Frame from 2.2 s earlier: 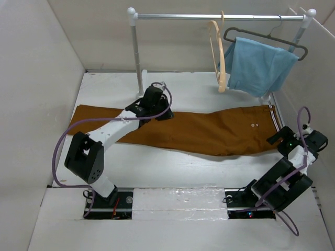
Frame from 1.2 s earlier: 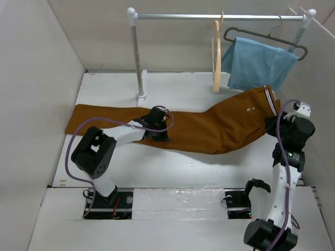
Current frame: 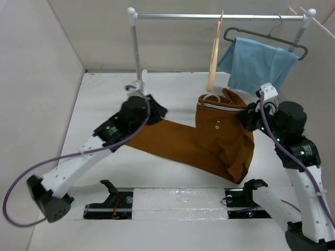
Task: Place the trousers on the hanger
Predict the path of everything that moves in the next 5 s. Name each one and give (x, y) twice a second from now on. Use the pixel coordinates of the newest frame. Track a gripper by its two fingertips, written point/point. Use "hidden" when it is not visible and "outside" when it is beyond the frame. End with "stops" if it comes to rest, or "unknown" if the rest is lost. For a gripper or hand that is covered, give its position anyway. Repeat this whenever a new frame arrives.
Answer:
brown trousers: (202, 140) (180, 131) (177, 121) (187, 131) (193, 146) (193, 149) (190, 148) (195, 141) (196, 143) (197, 146) (198, 146)
wooden hanger: (214, 55) (215, 55) (220, 54) (221, 52) (216, 51) (210, 51) (212, 53) (222, 50) (224, 48) (220, 51) (214, 53)
robot's left gripper: (165, 112)/(167, 112) (128, 96)/(130, 94) (152, 132)/(153, 131) (175, 135)/(176, 135) (119, 142)/(119, 142) (123, 125)/(124, 124) (110, 137)/(110, 136) (103, 133)/(103, 133) (145, 124)/(145, 124) (176, 140)/(176, 140) (138, 136)/(138, 136)
robot's right gripper: (236, 112)/(237, 112) (186, 98)/(187, 97) (194, 80)/(196, 79) (278, 120)/(280, 121) (266, 144)/(268, 145) (253, 126)/(254, 126) (275, 148)/(276, 149) (270, 102)/(271, 103) (275, 142)/(290, 151) (239, 141)/(239, 141) (239, 149)/(239, 149)

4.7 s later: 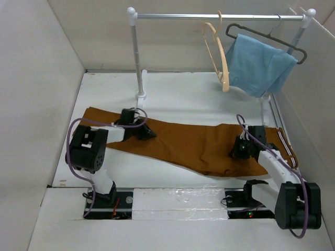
brown trousers: (199, 146) (197, 146) (197, 146) (197, 146) (197, 146) (199, 143) (225, 143) (216, 143) (184, 146) (166, 151) (163, 153)
wooden hanger: (219, 54) (209, 52) (204, 49) (208, 52) (210, 53) (212, 54) (216, 53) (218, 53) (203, 47) (202, 49) (206, 52)
robot's left gripper: (154, 135)/(154, 135) (143, 126)/(143, 126) (184, 146)/(184, 146) (182, 138)/(182, 138) (179, 150)/(179, 150) (178, 158)/(178, 158) (220, 172)/(220, 172) (193, 153)/(196, 153) (116, 88)/(119, 85) (96, 84)/(101, 81) (134, 143)/(137, 141)
robot's right gripper: (230, 154)/(230, 154) (254, 130)/(254, 130) (266, 152)/(267, 153) (278, 147)/(294, 159) (267, 158)/(280, 173) (277, 143)/(278, 144) (283, 113)/(284, 113) (250, 109)/(251, 109) (184, 103)/(185, 103) (117, 163)/(127, 150) (179, 153)/(179, 153)

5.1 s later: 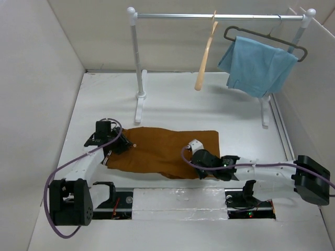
wooden hanger: (206, 53) (210, 53) (214, 52) (211, 53) (218, 71) (224, 89) (230, 106) (232, 114) (233, 122) (233, 123) (228, 133)
robot's left gripper: (128, 147)/(130, 145) (124, 117)/(124, 117) (166, 139)/(166, 139) (167, 139)/(167, 139) (167, 132)/(169, 132) (174, 93)/(181, 93) (215, 105)/(222, 104) (223, 111)/(230, 109) (225, 115)/(231, 113) (231, 112)/(237, 110) (230, 119)/(230, 119)
robot's right gripper: (196, 169)/(196, 169) (189, 147)/(195, 144) (216, 47)/(239, 44) (204, 63)/(221, 59) (213, 59)/(216, 58) (225, 65)/(229, 65) (229, 113)/(233, 112) (228, 122)/(232, 122) (232, 128)/(235, 128) (230, 131)/(233, 130) (225, 138)/(235, 136)

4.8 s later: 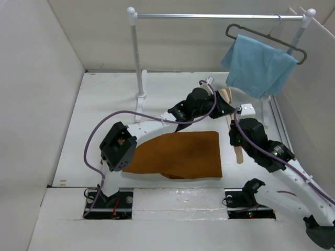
brown trousers: (163, 153) (163, 153) (163, 153) (163, 153) (163, 153) (163, 153) (163, 153) (163, 153) (159, 151) (152, 147) (145, 144)
wooden hanger: (233, 124) (221, 147) (217, 152) (216, 154) (215, 154) (219, 154) (220, 155) (216, 155) (204, 138) (190, 123) (178, 111)
robot's left gripper: (234, 112)/(234, 111) (223, 144)/(223, 144) (222, 148)/(223, 148) (214, 151)/(215, 151) (214, 147)/(214, 147) (222, 148)/(222, 148) (226, 149)/(226, 149) (229, 149)/(229, 149) (193, 108)/(193, 108) (180, 108)/(180, 108) (183, 112)/(183, 112)
robot's right gripper: (229, 132)/(232, 132) (230, 145)/(240, 143) (233, 143)/(233, 143) (226, 144)/(226, 144) (219, 153)/(224, 152) (230, 143)/(233, 142) (239, 139)/(243, 138) (242, 135)/(245, 135) (217, 149)/(225, 147) (189, 139)/(189, 139) (190, 131)/(196, 132)

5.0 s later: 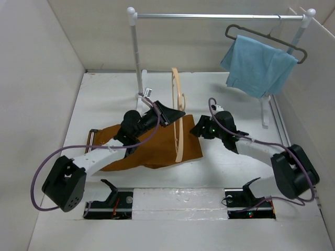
brown trousers: (145, 144) (145, 144) (144, 144) (144, 144) (144, 144) (170, 134) (176, 136) (183, 136) (184, 137) (181, 129) (199, 110)
wooden hanger: (178, 113) (185, 126) (192, 140) (195, 146) (195, 146) (184, 133) (182, 140) (181, 141) (179, 142) (182, 121) (191, 101)
robot's left gripper: (184, 113)/(184, 113) (214, 128)/(214, 128) (205, 136)/(205, 136) (195, 138)/(196, 138) (195, 138)/(195, 138) (183, 128)/(183, 128) (183, 135)/(184, 135) (182, 131)/(182, 131) (179, 131)/(179, 131) (185, 112)/(186, 112) (195, 89)/(195, 89)
robot's right gripper: (190, 130)/(198, 131) (237, 114)/(240, 114) (227, 125)/(227, 125) (203, 138)/(209, 134) (193, 142)/(197, 140) (218, 124)/(218, 124) (222, 131)/(222, 131) (231, 128)/(231, 128) (234, 131)/(234, 131) (222, 113)/(234, 109) (182, 111)/(191, 106)

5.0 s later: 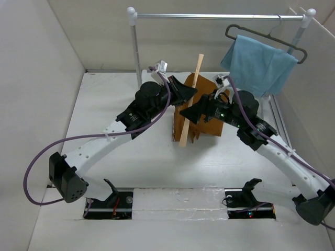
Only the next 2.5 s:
brown trousers: (200, 109) (194, 107) (207, 88) (200, 65) (208, 67) (194, 75)
wooden hanger: (192, 99) (194, 91) (204, 69) (203, 47) (208, 51) (206, 53)
robot's left gripper: (195, 89)/(195, 89) (191, 87)/(191, 87) (170, 66)/(185, 65) (157, 106)/(172, 105) (151, 110)/(167, 108) (142, 94)/(160, 91)
robot's right gripper: (180, 111)/(190, 106) (181, 105)/(182, 105) (194, 74)/(195, 74) (195, 45)/(196, 45) (198, 48)/(202, 52) (224, 51)/(240, 48)

